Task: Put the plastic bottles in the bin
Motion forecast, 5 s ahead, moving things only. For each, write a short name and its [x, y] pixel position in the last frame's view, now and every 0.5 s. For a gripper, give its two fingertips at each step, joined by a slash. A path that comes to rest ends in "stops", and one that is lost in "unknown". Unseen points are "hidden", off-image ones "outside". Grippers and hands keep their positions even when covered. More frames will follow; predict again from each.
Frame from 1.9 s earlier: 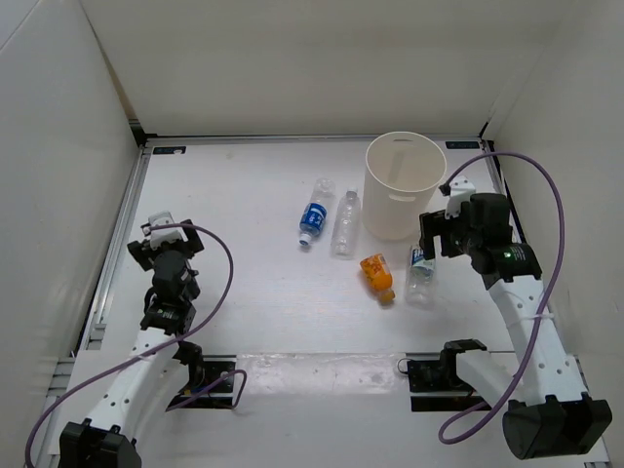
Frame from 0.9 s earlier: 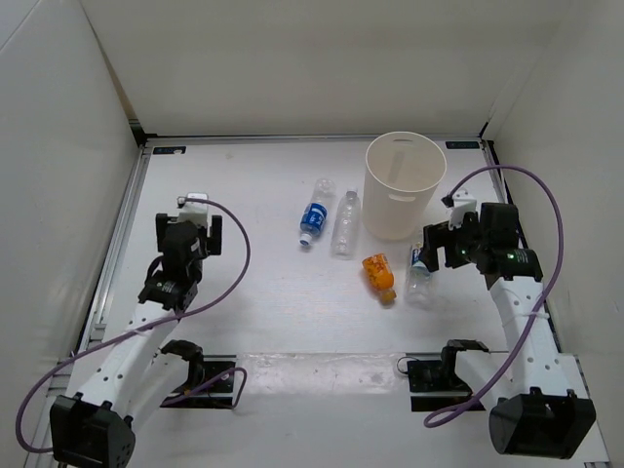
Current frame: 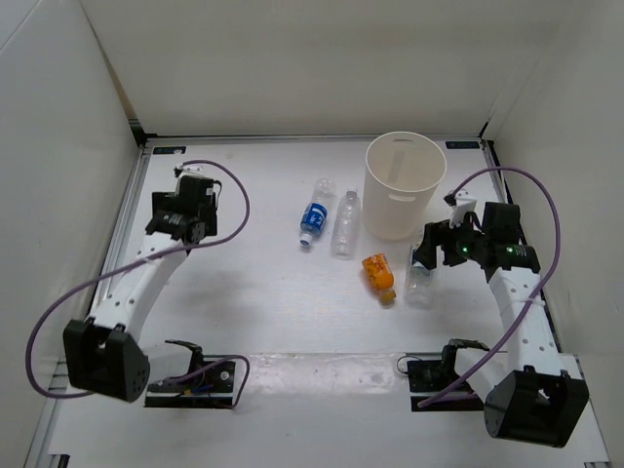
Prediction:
clear bottle with green-blue label: [421, 272] [421, 272] [421, 272] [422, 270] [422, 269] [439, 265] [441, 265] [442, 266] [442, 266] [448, 255] [489, 178]
robot's left gripper: [163, 227]/[198, 226] [161, 236]/[195, 233] [160, 238]/[195, 236] [160, 246]/[195, 243] [160, 245]/[195, 241] [156, 243]/[191, 237] [164, 232]/[196, 226] [162, 240]/[194, 234] [157, 245]/[189, 239] [154, 248]/[186, 241] [171, 224]/[202, 216]
robot's right gripper: [414, 255]/[440, 247] [414, 253]/[440, 261] [420, 260]/[441, 273] [416, 260]/[436, 272] [415, 261]/[433, 270] [439, 262]/[455, 273] [456, 221]/[458, 222] [439, 239]/[464, 249] [430, 261]/[452, 269] [440, 254]/[457, 260] [485, 177]/[504, 185]

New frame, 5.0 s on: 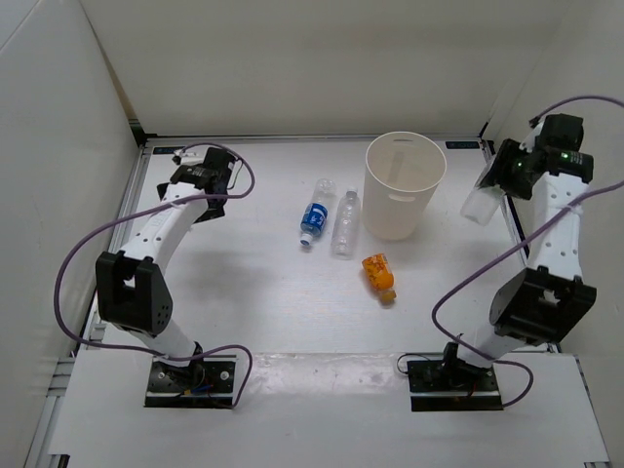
clear bottle with green-blue label: [492, 185] [448, 101] [418, 117] [408, 174] [406, 183] stops
clear bottle with blue label: [316, 212] [316, 212] [316, 212] [316, 212] [316, 212] [316, 212] [317, 212] [320, 214] [324, 215] [325, 214] [318, 165]
robot's left gripper: [169, 225]/[201, 218] [209, 190]/[241, 181] [250, 182]/[281, 177] [268, 192]/[298, 189] [290, 186]/[319, 188] [296, 196]/[324, 199] [305, 205]/[332, 208] [310, 219]/[334, 219] [313, 222]/[336, 220] [318, 223]/[335, 220] [312, 180]/[329, 178]
robot's right gripper: [482, 183]/[501, 191] [437, 100]/[457, 102] [406, 131]/[422, 134] [407, 133]/[433, 139] [428, 121]/[450, 127] [419, 147]/[448, 133] [449, 134]/[473, 132] [464, 126]/[485, 129] [463, 127]/[484, 130] [464, 127]/[484, 131] [456, 129]/[476, 134]

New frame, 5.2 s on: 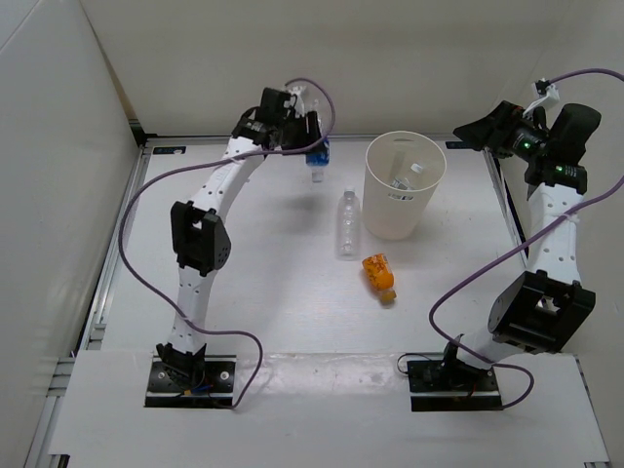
clear bottle with blue label: [315, 142] [357, 46] [410, 116] [401, 149] [402, 177] stops
clear unlabelled bottle: [349, 224] [349, 224] [349, 224] [349, 224] [349, 224] [349, 224] [349, 224] [349, 224] [349, 224] [347, 221] [335, 188]
robot's left gripper: [309, 153]/[327, 151] [343, 56]/[364, 58] [394, 127]/[413, 133] [385, 146]/[406, 153] [372, 139]/[399, 149] [288, 142]/[314, 133] [328, 206]/[350, 197] [329, 207]/[352, 199] [334, 219]/[356, 211] [343, 223]/[360, 215] [323, 194]/[340, 186]
robot's right gripper: [456, 129]/[476, 134] [456, 132]/[475, 138] [456, 137]/[475, 142] [459, 139]/[477, 146] [458, 140]/[477, 147] [458, 143]/[477, 150] [462, 144]/[481, 152] [459, 153]/[478, 161] stops

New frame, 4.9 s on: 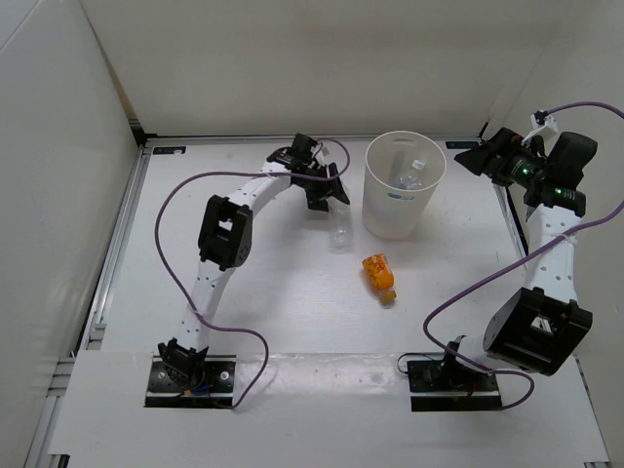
clear bottle with green-blue label: [406, 184] [406, 184] [406, 184] [406, 184] [406, 184] [404, 193] [397, 195] stops
clear bottle with blue label: [402, 181] [402, 181] [402, 181] [402, 181] [402, 181] [396, 182] [388, 180] stops
clear unlabelled bottle: [338, 214] [325, 95] [374, 82] [401, 122] [394, 145] [405, 175] [410, 185] stops
robot's left gripper: [332, 210]/[348, 202] [312, 89]/[329, 84] [364, 75]/[383, 78] [393, 120]/[412, 131] [378, 125]/[402, 140] [369, 118]/[396, 134] [293, 104]/[328, 114] [235, 161]/[271, 165] [216, 182]/[255, 186] [202, 189]/[241, 190] [192, 199]/[232, 199]
robot's right gripper: [458, 156]/[477, 164] [460, 154]/[478, 164] [461, 154]/[479, 164] [466, 154]/[484, 165] [469, 154]/[487, 166] [468, 155]/[485, 167] [409, 213]/[433, 199] [388, 275]/[406, 258] [385, 289]/[402, 270] [376, 282]/[395, 265] [366, 284]/[385, 268]

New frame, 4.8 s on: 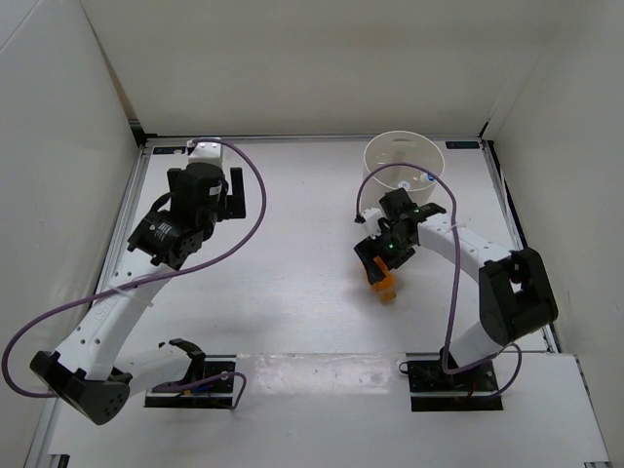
small orange bottle: [380, 277] [376, 276] [362, 244] [368, 153] [389, 124] [402, 147] [399, 165] hidden hidden [392, 168] [392, 168]
robot's left gripper: [196, 196]/[235, 196] [182, 201]/[222, 202] [171, 200]/[212, 199] [180, 193]/[219, 192] [183, 192]/[221, 191] [183, 193]/[222, 192] [184, 196]/[223, 195] [175, 197]/[212, 192] [156, 224]/[185, 205] [163, 228]/[190, 209] [152, 225]/[177, 205]
robot's right gripper: [370, 282]/[390, 266] [363, 284]/[378, 270] [354, 270]/[366, 253] [336, 135]/[356, 116] [377, 121]/[399, 111] [395, 121]/[419, 114] [391, 129]/[422, 118] [369, 129]/[401, 115] [321, 177]/[348, 154] [401, 124]/[439, 118] [490, 169]/[523, 185]

